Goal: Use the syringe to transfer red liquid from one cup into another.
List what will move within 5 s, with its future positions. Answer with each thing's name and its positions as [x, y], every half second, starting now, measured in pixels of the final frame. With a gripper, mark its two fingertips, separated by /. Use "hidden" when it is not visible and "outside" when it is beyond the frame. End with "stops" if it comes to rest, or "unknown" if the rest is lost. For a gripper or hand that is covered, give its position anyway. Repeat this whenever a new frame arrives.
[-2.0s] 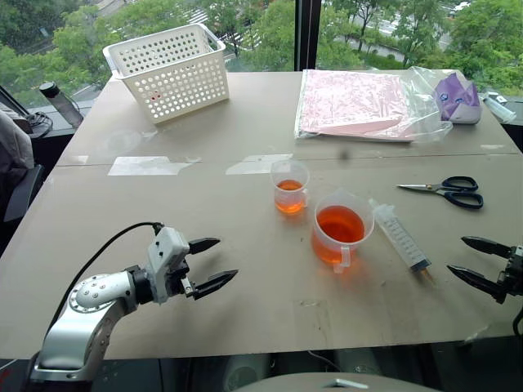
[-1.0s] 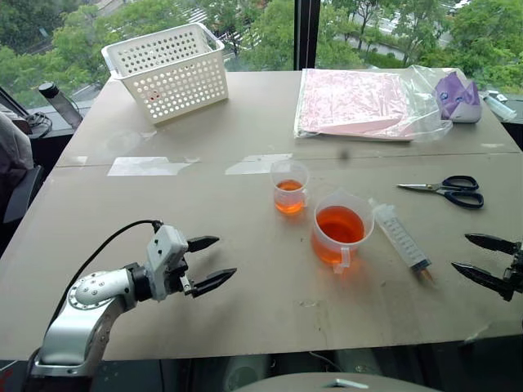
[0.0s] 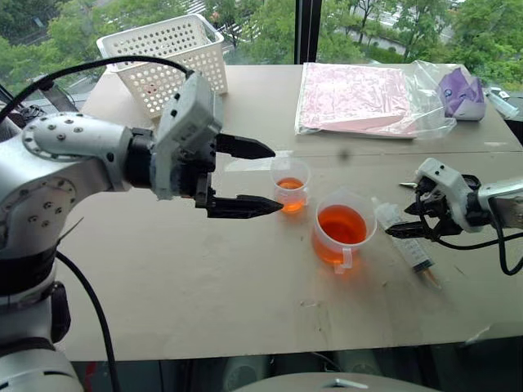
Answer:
large clear plastic syringe: [401, 238] [401, 238] [399, 216] [395, 161] [391, 101] [366, 153] [355, 172] [353, 180] stops
left gripper: [275, 154]/[284, 206] [282, 164]/[289, 217] [278, 160]/[286, 209] [279, 134]/[290, 183] [279, 81]/[297, 127] [324, 33]/[343, 77] [337, 76]/[346, 129] [346, 103]/[355, 154] [359, 129]/[359, 134] [354, 122]/[357, 148] [360, 124]/[362, 145]
right gripper: [404, 210]/[385, 231] [397, 211]/[376, 230] [392, 186]/[373, 208] [390, 130]/[372, 147] [398, 65]/[373, 79] [373, 123]/[345, 143] [365, 146]/[338, 163] [363, 154]/[336, 171] stops

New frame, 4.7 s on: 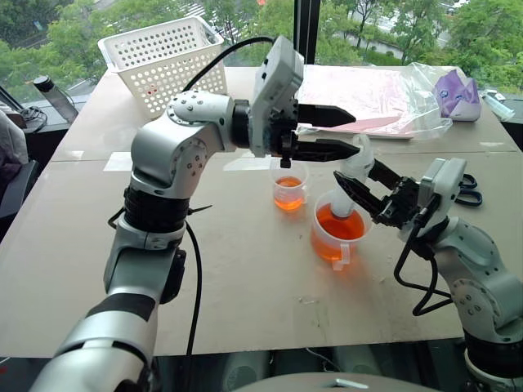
large clear plastic syringe: [351, 181] [351, 180] [353, 178] [356, 175] [357, 174] [355, 176] [355, 175] [370, 145] [345, 99] [300, 92] [296, 98]
left gripper: [356, 119]/[360, 149] [362, 127]/[363, 143] [369, 131]/[368, 137] [376, 127]/[374, 134] [377, 124]/[375, 131] [372, 121]/[371, 132] [354, 117]/[358, 143] [321, 99]/[327, 122] [281, 57]/[291, 77] [271, 42]/[281, 60] [281, 43]/[287, 56]
right gripper: [360, 155]/[333, 171] [360, 154]/[334, 170] [362, 153]/[336, 169] [366, 152]/[339, 168] [366, 154]/[339, 170] [363, 157]/[337, 172] [363, 157]/[336, 173] [378, 126]/[348, 145] [353, 78]/[322, 97] [307, 70]/[280, 86] [302, 76]/[277, 94]

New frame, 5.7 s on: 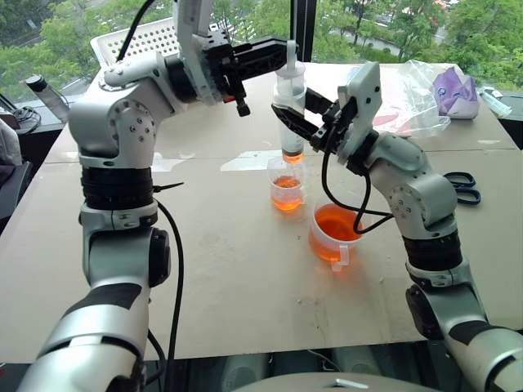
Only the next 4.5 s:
large clear plastic syringe: [291, 107] [290, 112] [287, 117] [287, 105] [286, 93] [284, 83] [267, 65] [204, 141] [224, 180] [231, 195]
left gripper: [295, 45]/[295, 51] [294, 55]/[294, 61] [291, 63]/[291, 69] [283, 68]/[296, 96] [273, 88]/[288, 120] [288, 105]/[301, 123] [273, 91]/[284, 104] [212, 156]/[224, 164] [205, 186]/[229, 197] [203, 184]/[231, 199]
right gripper: [294, 86]/[271, 105] [294, 88]/[270, 106] [290, 88]/[267, 106] [291, 76]/[267, 94] [292, 64]/[266, 81] [290, 54]/[262, 71] [303, 59]/[271, 88] [396, 122]/[373, 150] [407, 161]/[387, 189] [423, 194]/[404, 222]

